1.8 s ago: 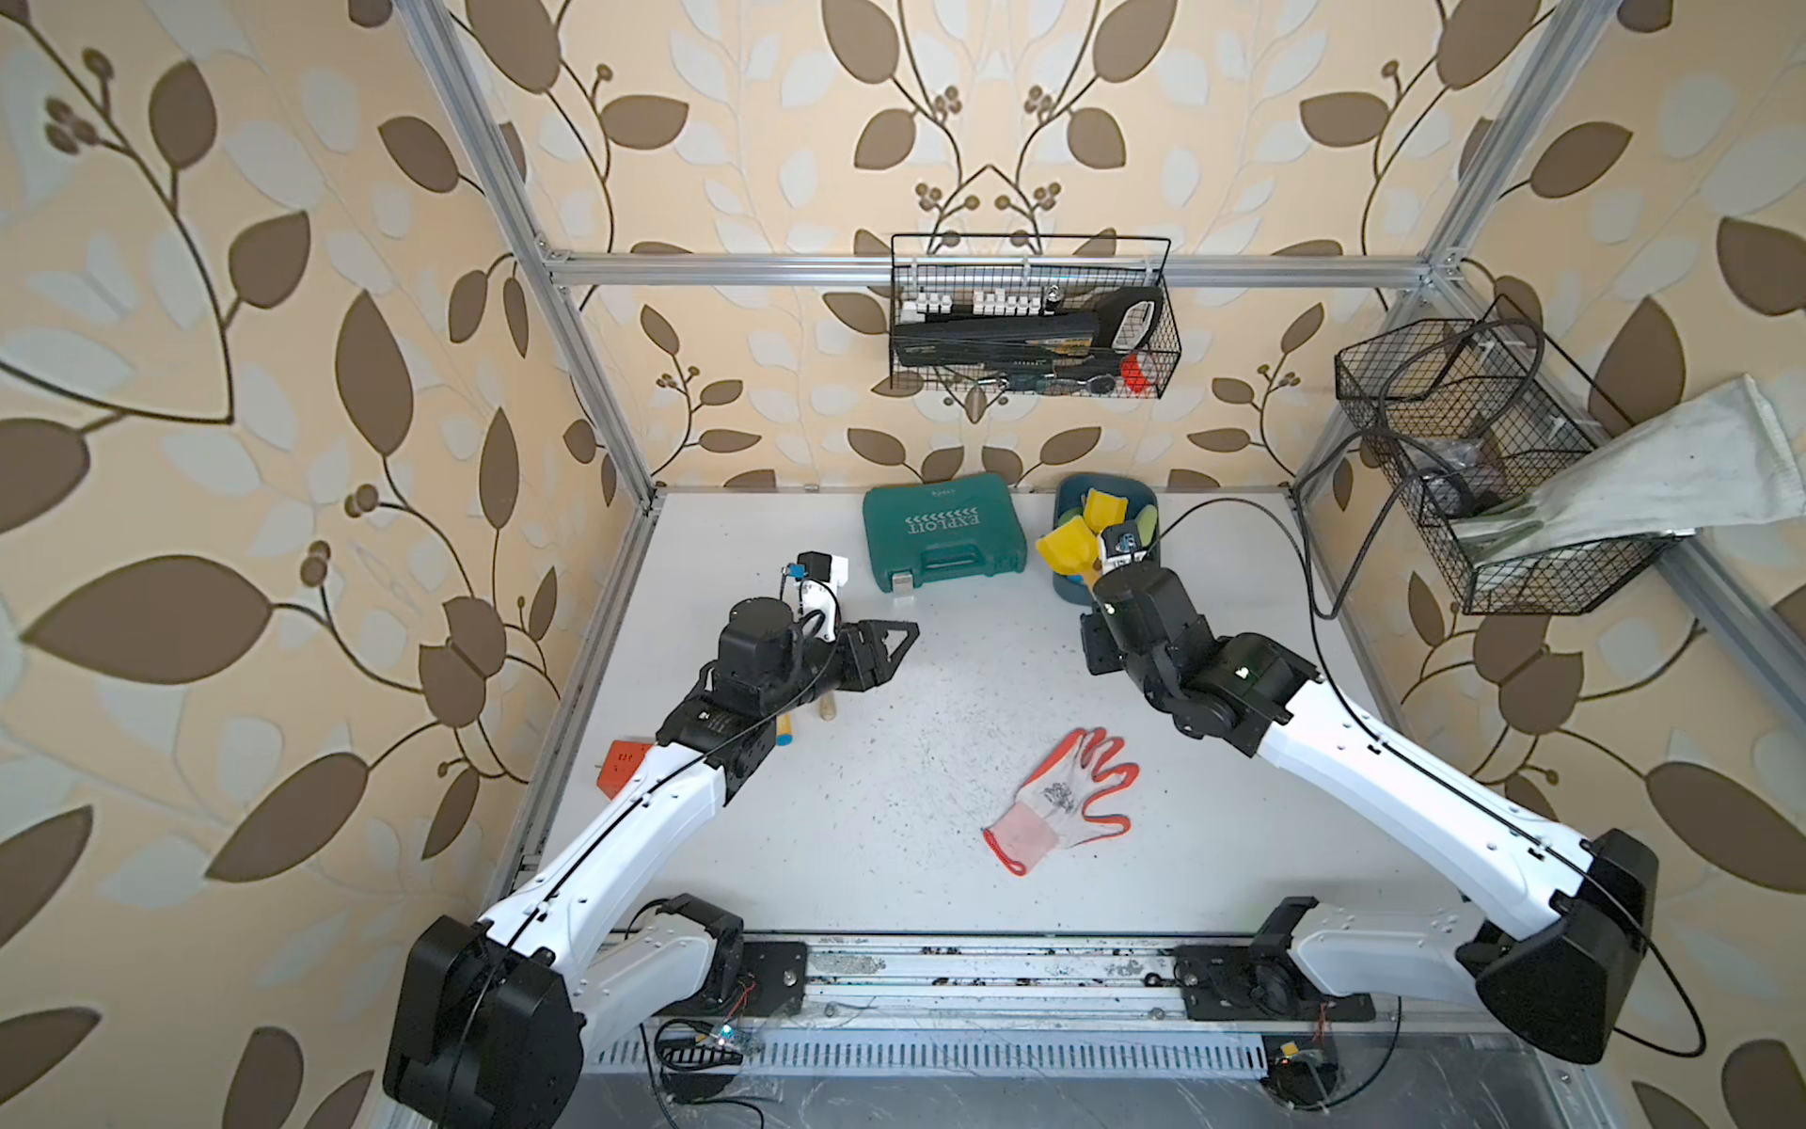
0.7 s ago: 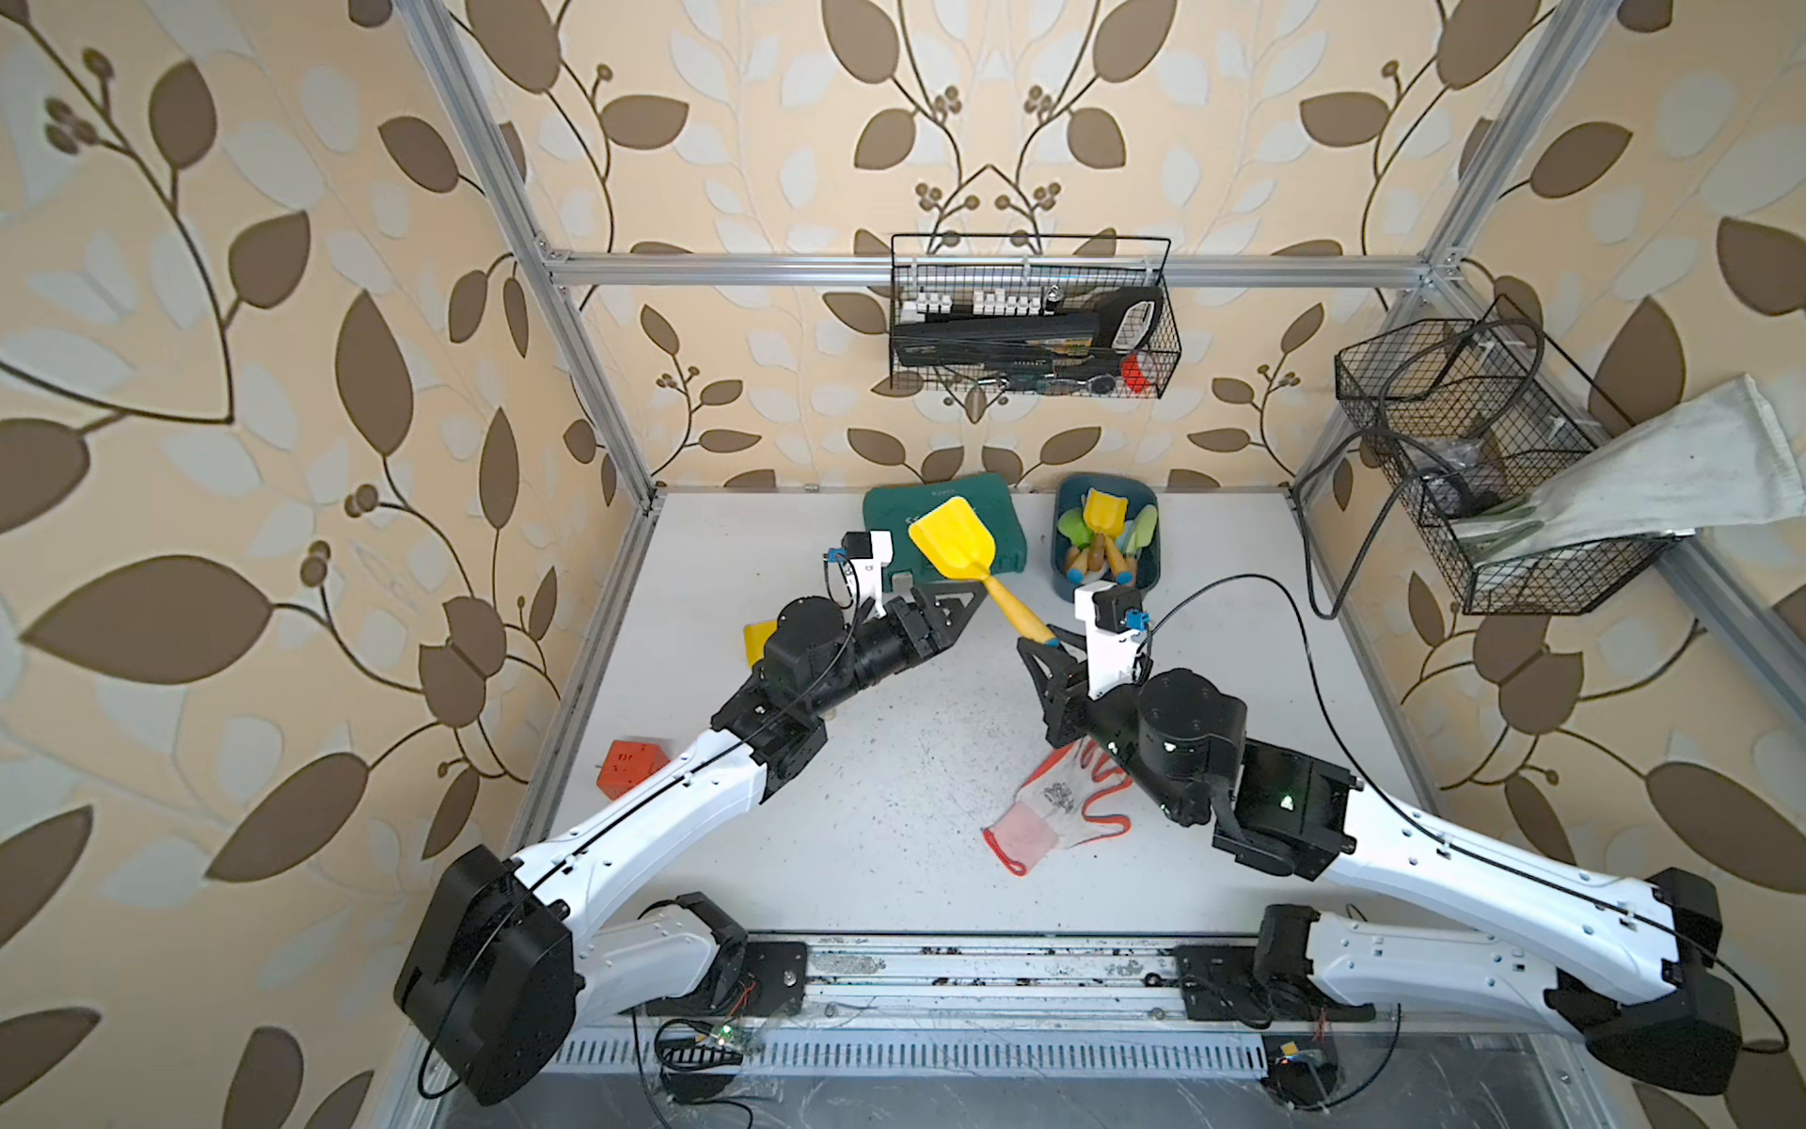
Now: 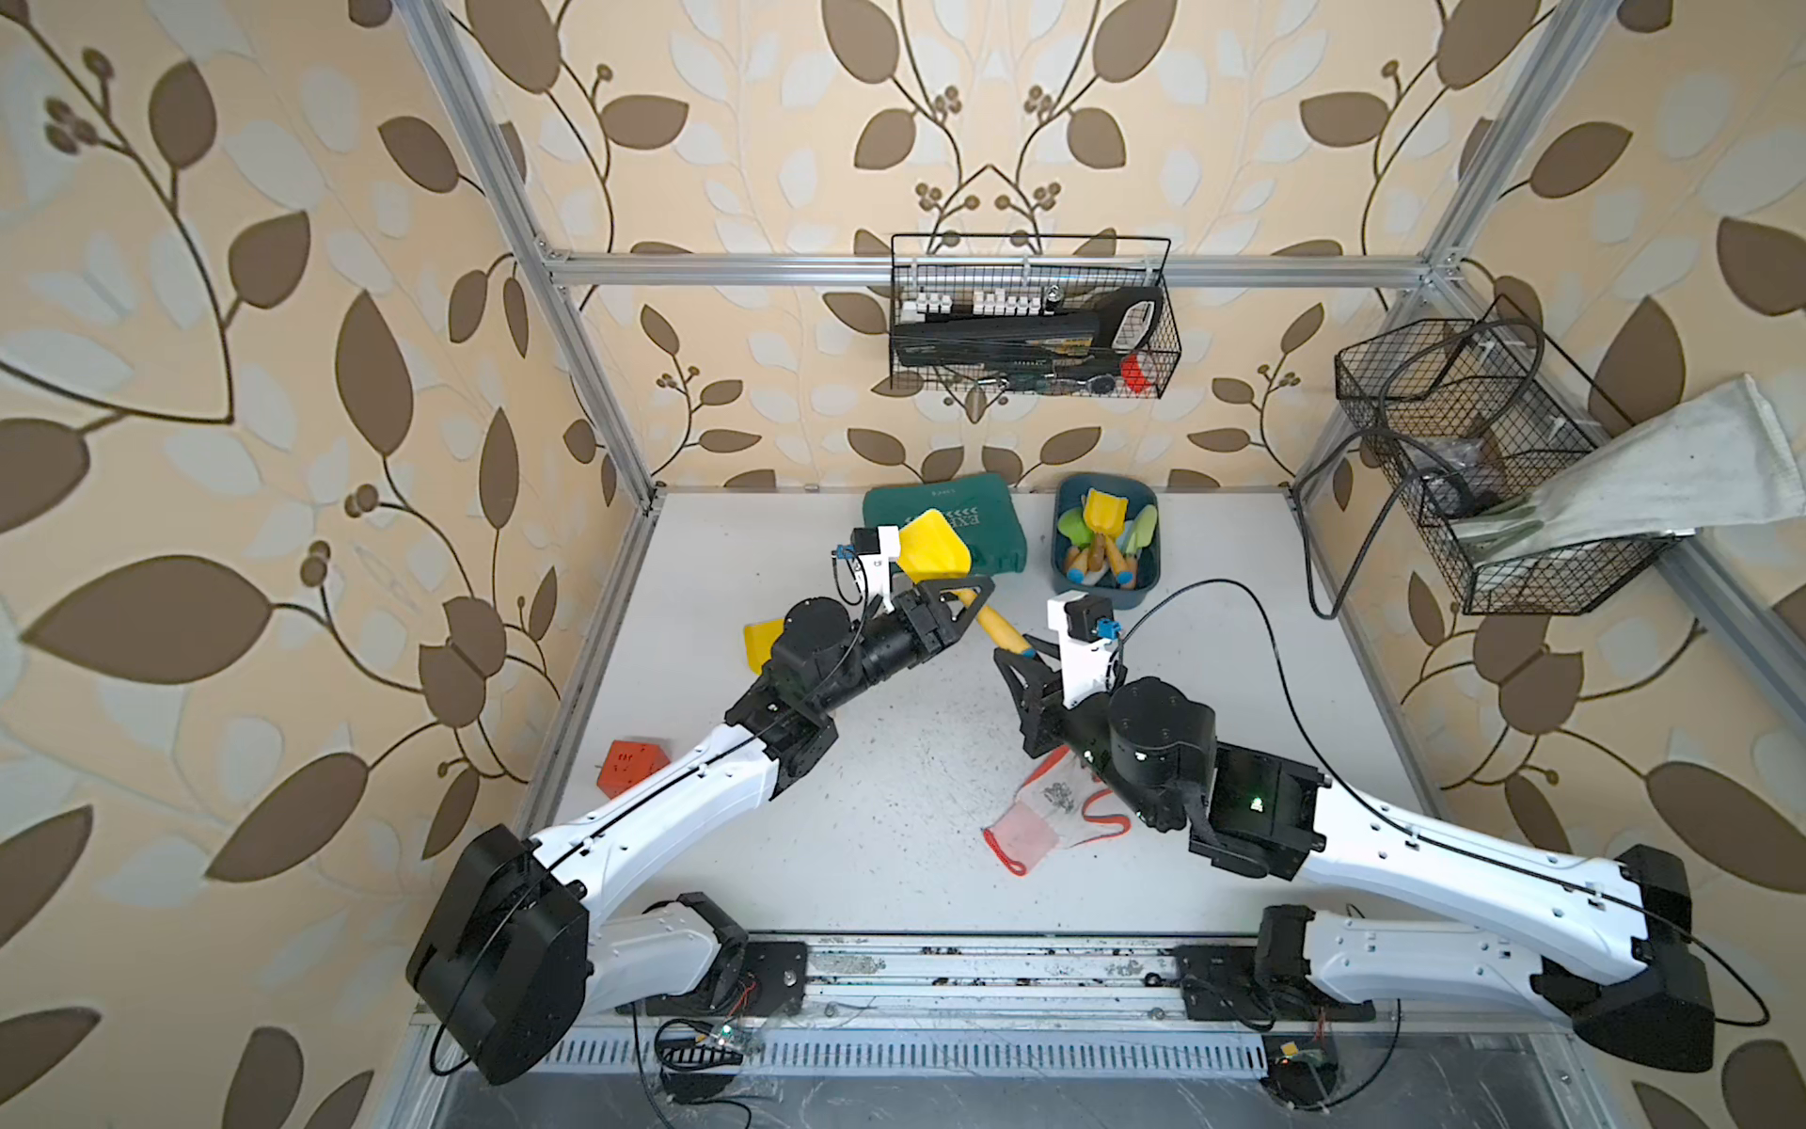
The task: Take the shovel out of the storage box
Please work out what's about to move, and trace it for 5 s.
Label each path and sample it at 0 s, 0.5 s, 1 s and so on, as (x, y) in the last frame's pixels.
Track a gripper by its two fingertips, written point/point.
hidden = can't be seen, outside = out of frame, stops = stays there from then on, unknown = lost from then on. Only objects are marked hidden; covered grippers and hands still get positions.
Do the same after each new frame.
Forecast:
yellow shovel with blue-tipped yellow handle: (962, 581) (948, 581) (925, 599) (899, 624) (875, 651) stops
robot's left gripper: (976, 593)/(990, 582) (974, 590)/(981, 585) (943, 607)/(953, 603) (903, 637)/(916, 636) (879, 671)/(891, 669) (873, 665)/(885, 663) (866, 665)/(878, 663) (863, 664)/(878, 662) (858, 664)/(879, 661) (877, 627)/(907, 627) (902, 640)/(935, 648)
robot's right gripper: (999, 653)/(1016, 646) (983, 671)/(1013, 658) (1000, 673)/(1044, 655) (1044, 632)/(1086, 626) (1052, 649)/(1094, 642) (1054, 651)/(1095, 644) (1054, 651)/(1095, 644) (1056, 647)/(1098, 641) (1059, 648)/(1101, 641) (1064, 646)/(1109, 640) (1108, 591)/(1151, 598)

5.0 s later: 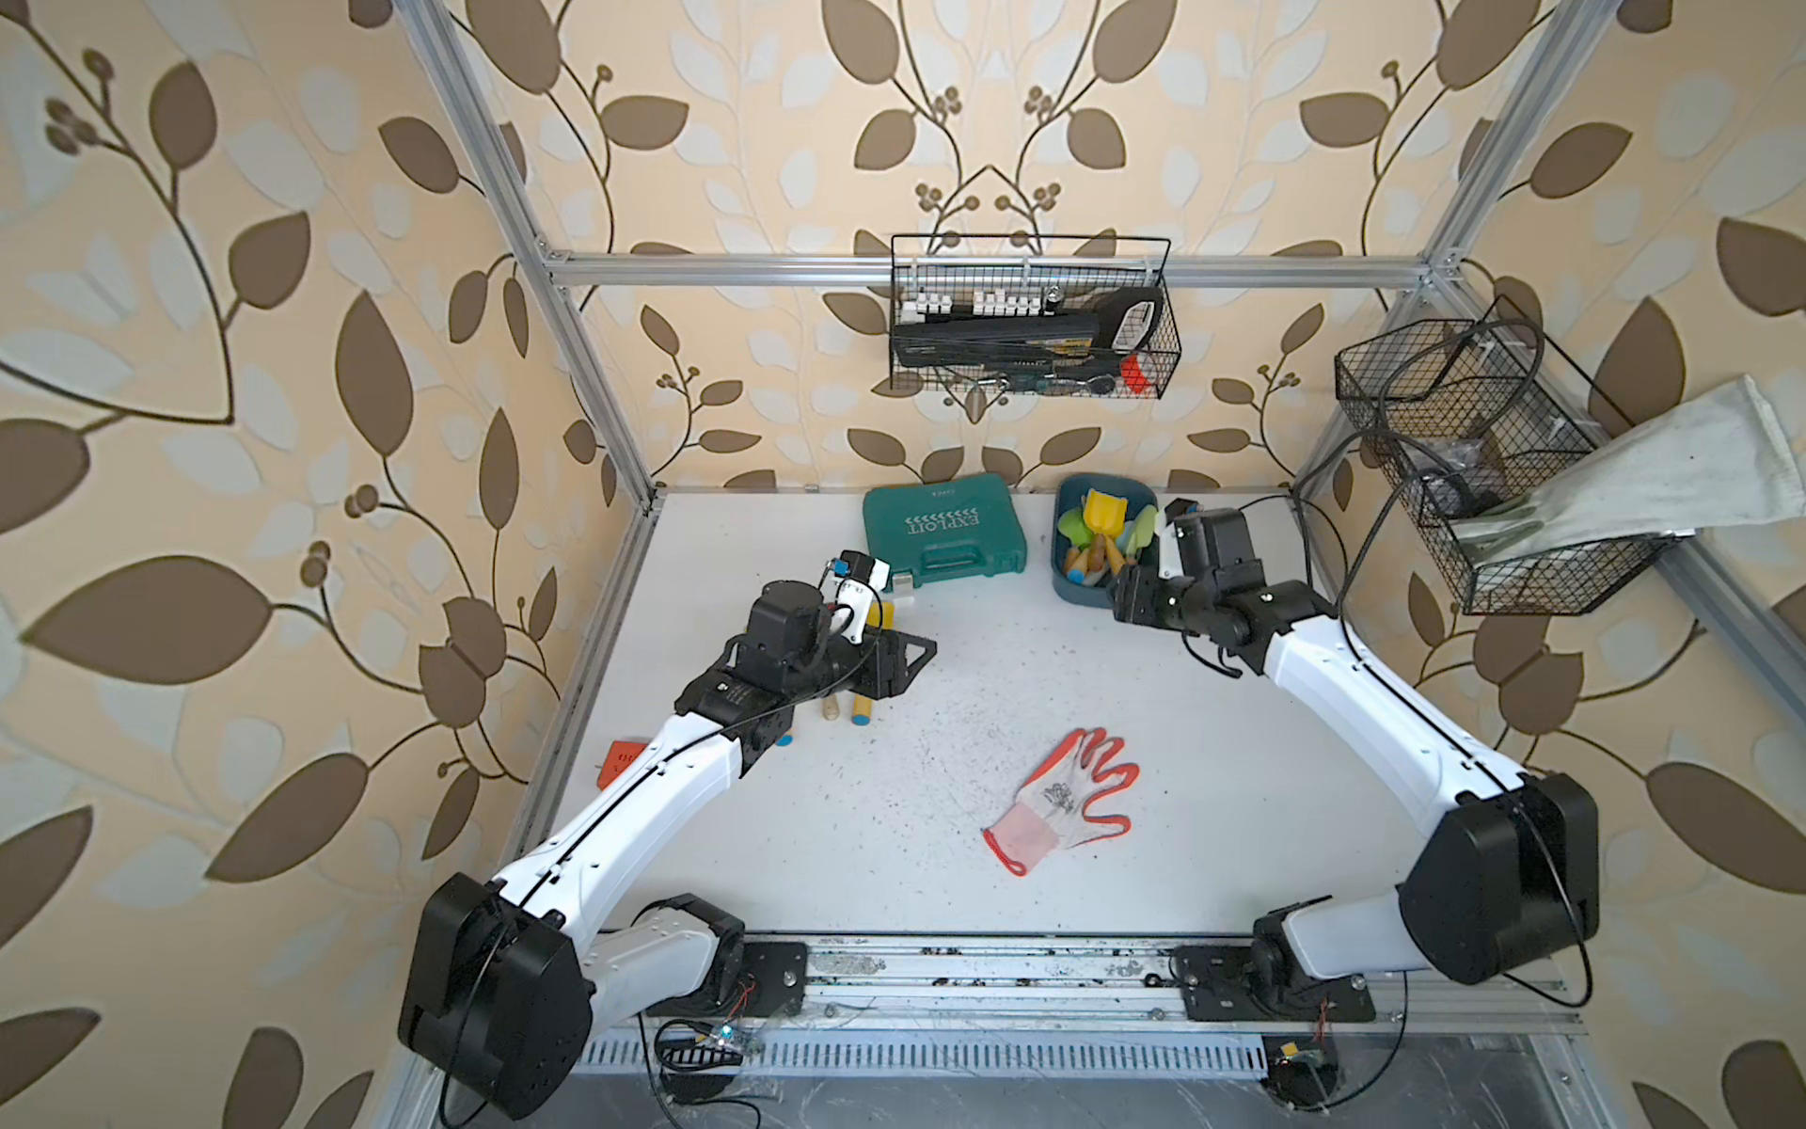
yellow shovel with wooden handle: (1101, 531) (1101, 531) (1101, 531) (1099, 527) (1095, 517) (1091, 506) (1068, 496) (1018, 512) (980, 532) (961, 550) (945, 567)
robot's left gripper: (902, 640)/(935, 648) (921, 644)/(949, 655) (913, 638)/(945, 648) (912, 641)/(946, 649) (907, 638)/(943, 646) (906, 637)/(943, 644) (906, 634)/(943, 640) (915, 588)/(951, 595) (915, 557)/(950, 561) (920, 527)/(947, 528) (928, 514)/(931, 514)
robot's right gripper: (1108, 591)/(1151, 598) (1094, 541)/(1125, 554) (1084, 541)/(1112, 554) (1081, 549)/(1101, 560) (1090, 549)/(1101, 555) (1093, 536)/(1105, 541) (1067, 544)/(1081, 545) (1016, 580)/(1031, 578) (981, 601)/(996, 599) (965, 615)/(979, 612) (955, 622)/(978, 616)

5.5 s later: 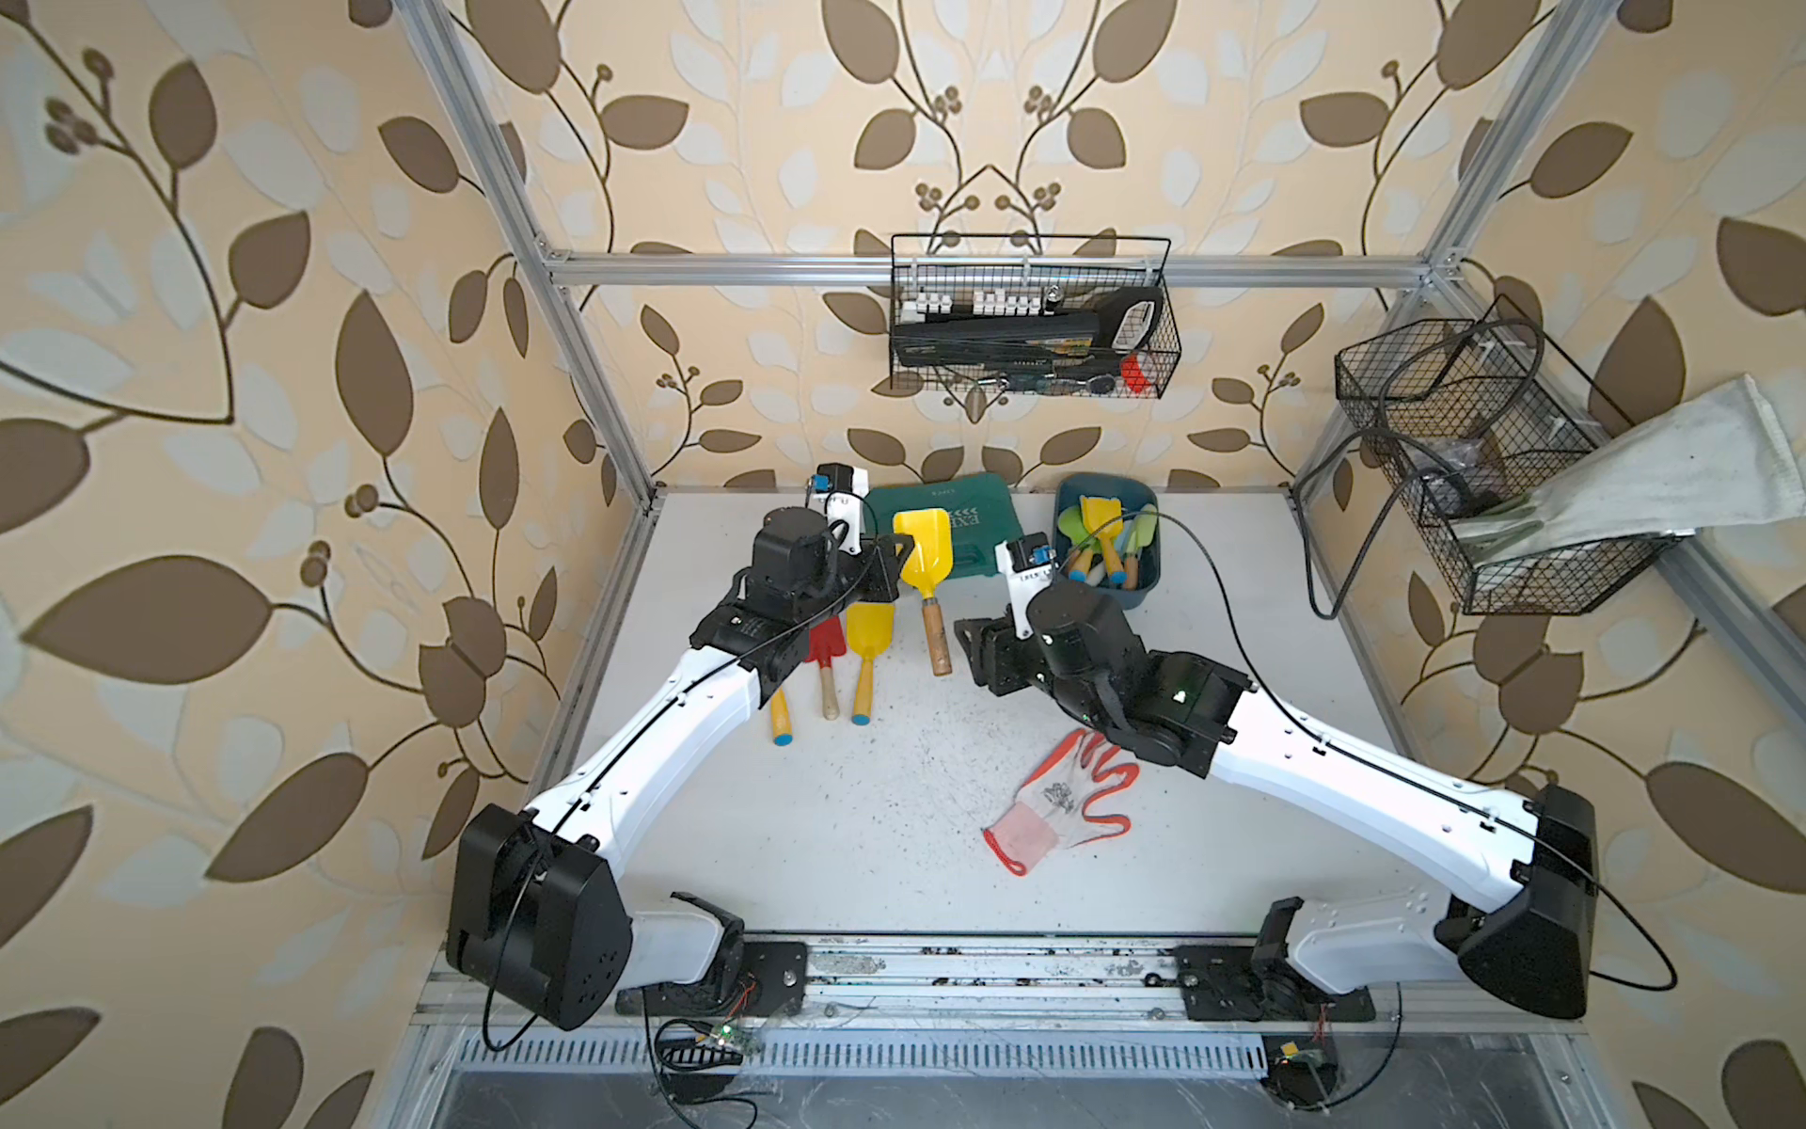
yellow shovel with wooden handle: (928, 584) (924, 630) (920, 666) stops
robot's left gripper: (906, 541)/(910, 541) (909, 596)/(912, 595) (909, 631)/(913, 631) (909, 626)/(912, 626) (903, 628)/(906, 627) (903, 630)/(906, 630) (899, 629)/(909, 628) (897, 622)/(917, 621) (877, 622)/(912, 624) (851, 622)/(916, 625) (858, 625)/(920, 629)
robot's right gripper: (958, 627)/(1006, 613) (1023, 630)/(1068, 626) (1035, 634)/(1080, 632) (1035, 633)/(1080, 631) (1036, 635)/(1082, 634) (1035, 634)/(1081, 633) (1036, 634)/(1083, 633) (1036, 631)/(1083, 630) (1050, 624)/(1097, 625) (1095, 559)/(1135, 568) (1094, 533)/(1125, 543)

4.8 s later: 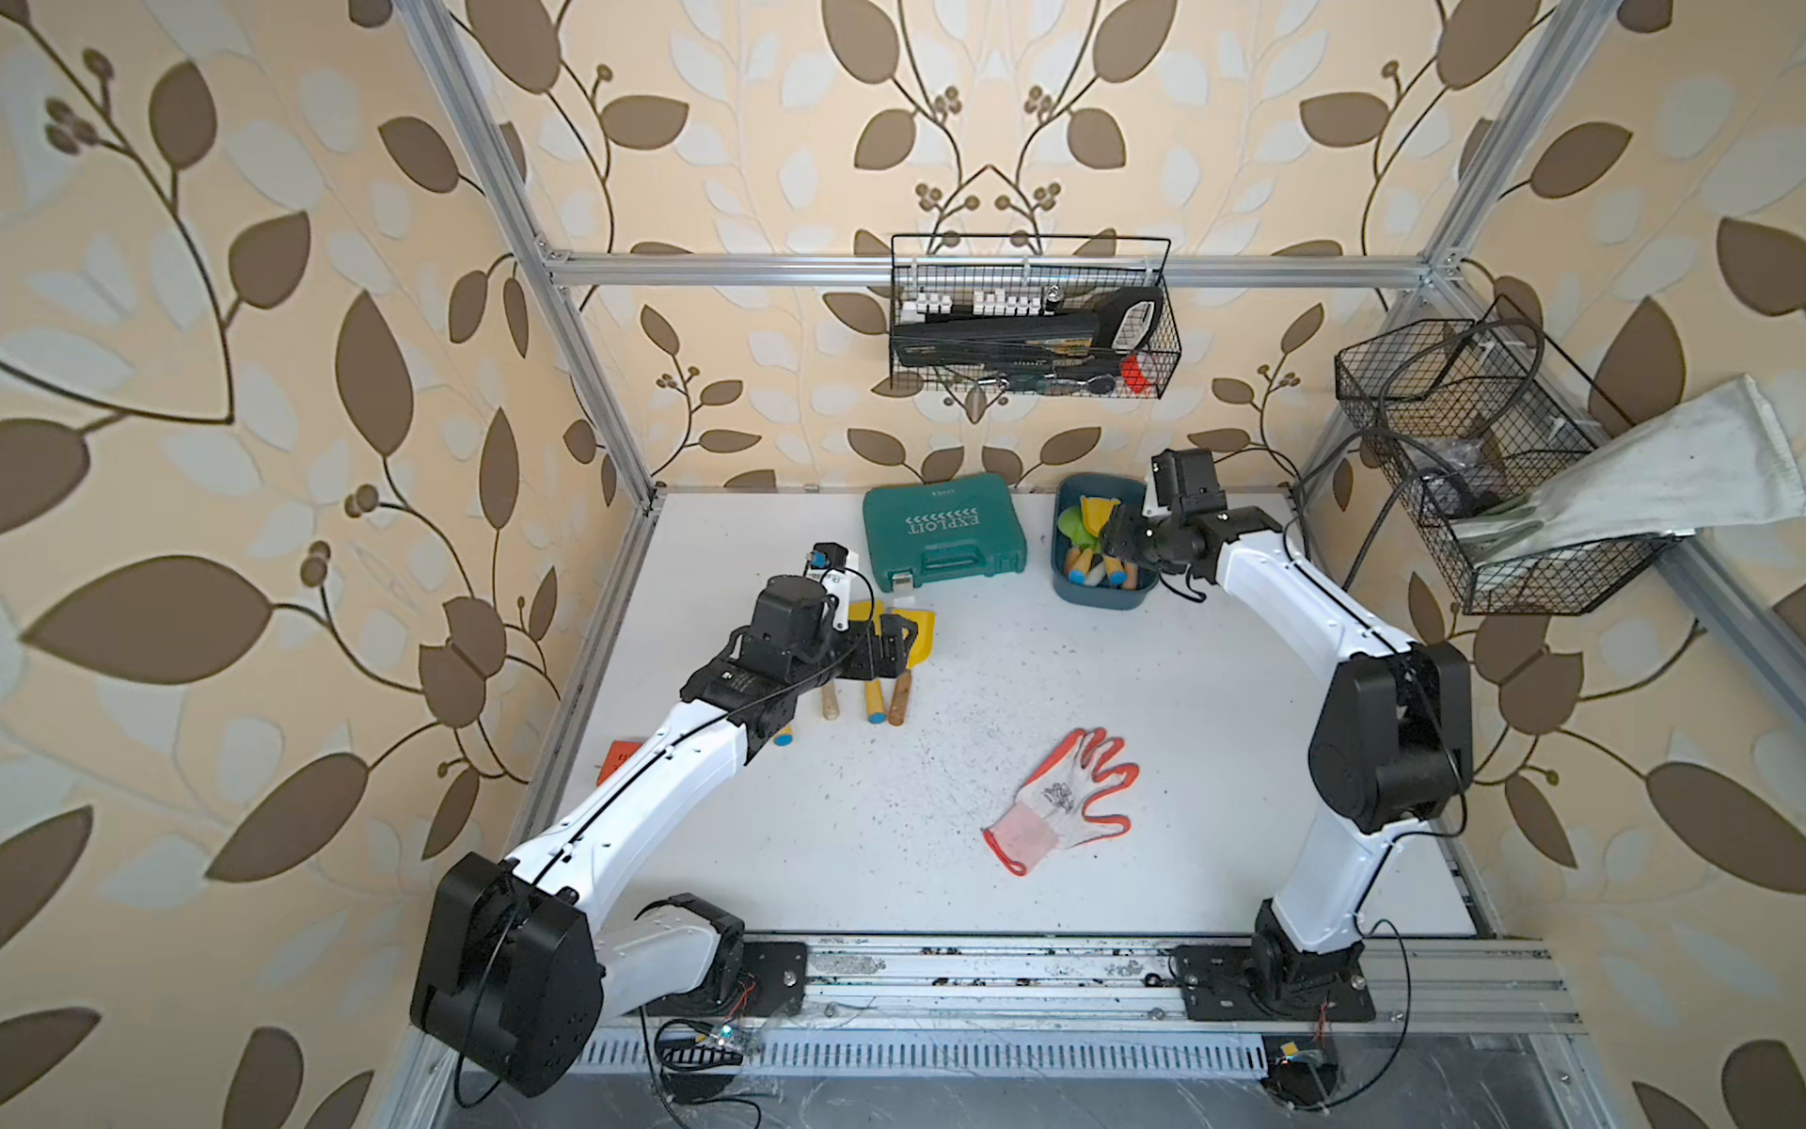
yellow shovel with blue-tipped yellow handle: (1106, 536) (1106, 536) (1106, 536) (1106, 536) (1111, 525) (1108, 501) (1088, 515) (1057, 561) (1021, 584) (979, 603) (970, 610)
robot's left gripper: (851, 627)/(915, 629) (869, 626)/(929, 632) (880, 623)/(938, 632) (882, 622)/(938, 632) (882, 623)/(937, 632) (882, 623)/(937, 632) (883, 619)/(937, 627) (904, 614)/(952, 620) (923, 616)/(972, 625) (944, 621)/(983, 631) (967, 628)/(990, 634)
robot's right gripper: (1101, 534)/(1138, 546) (1092, 542)/(1123, 549) (1100, 555)/(1126, 559) (1103, 565)/(1120, 567) (1107, 561)/(1121, 564) (1106, 540)/(1120, 543) (1081, 561)/(1096, 563) (1063, 629)/(1077, 629) (1034, 642)/(1047, 640) (986, 677)/(999, 672) (981, 680)/(995, 674)

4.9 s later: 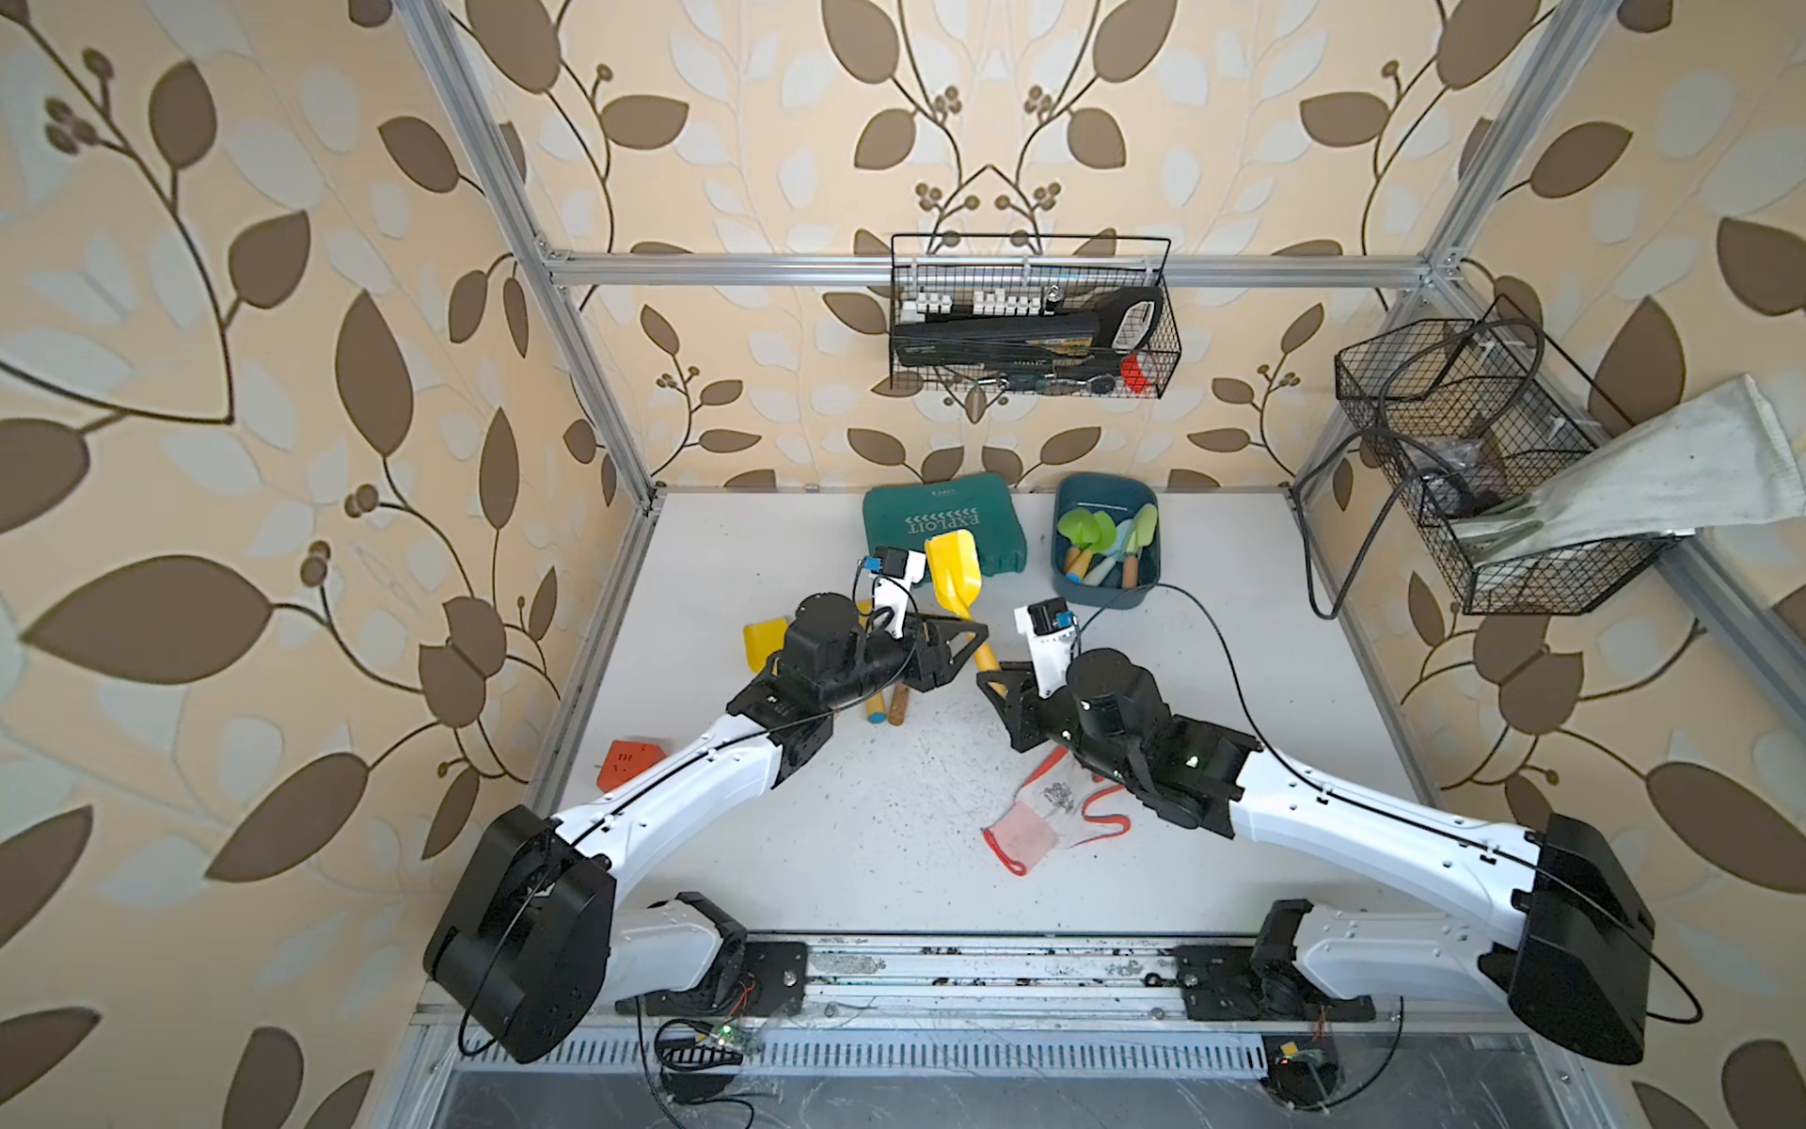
yellow shovel with blue-tipped yellow handle: (968, 610) (979, 612) (981, 621) (985, 641) (971, 658) (963, 663) stops
robot's left gripper: (962, 625)/(987, 631) (985, 633)/(997, 635) (981, 639)/(992, 641) (978, 655)/(990, 657) (959, 678)/(971, 678) (957, 679)/(969, 679) (957, 686)/(970, 685) (954, 688)/(970, 685) (951, 670)/(969, 669) (930, 641)/(953, 645) (925, 637)/(949, 643)
robot's right gripper: (981, 678)/(995, 673) (984, 684)/(999, 678) (976, 687)/(1017, 671) (1043, 639)/(1083, 639) (1045, 641)/(1084, 642) (1045, 641)/(1084, 643) (1046, 640)/(1085, 642) (1047, 642)/(1087, 644) (1047, 641)/(1088, 643) (1065, 634)/(1115, 637) (1108, 567)/(1151, 578)

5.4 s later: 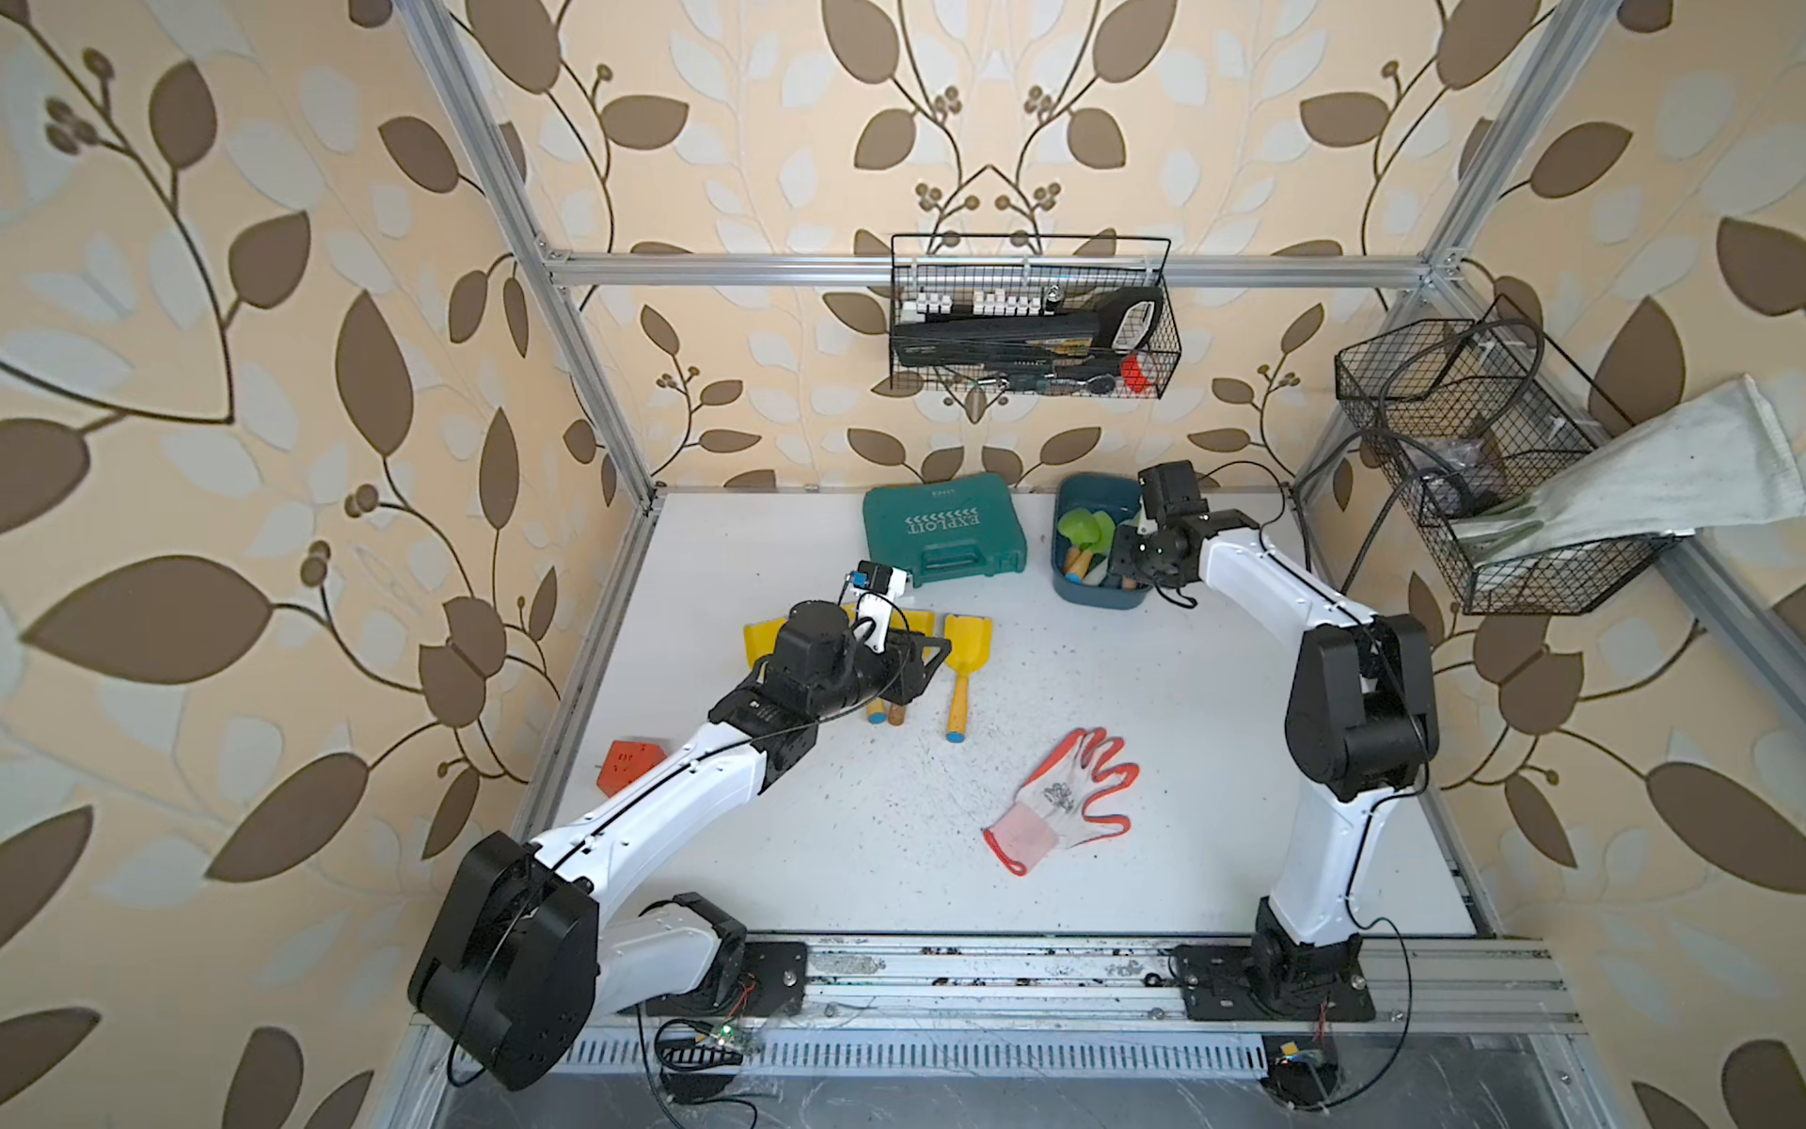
light green trowel with wooden handle: (1137, 542) (1137, 542) (1137, 542) hidden hidden (1123, 528) (1114, 551) (1105, 574) (1071, 592) (1031, 609) (990, 627)
robot's right gripper: (1112, 559)/(1144, 567) (1114, 552)/(1142, 559) (1112, 550)/(1142, 554) (1113, 558)/(1142, 562) (1122, 564)/(1137, 565) (1116, 538)/(1129, 539) (1120, 540)/(1134, 540) (1097, 586)/(1111, 586) (1064, 629)/(1077, 627) (1028, 636)/(1038, 632) (990, 662)/(997, 657)

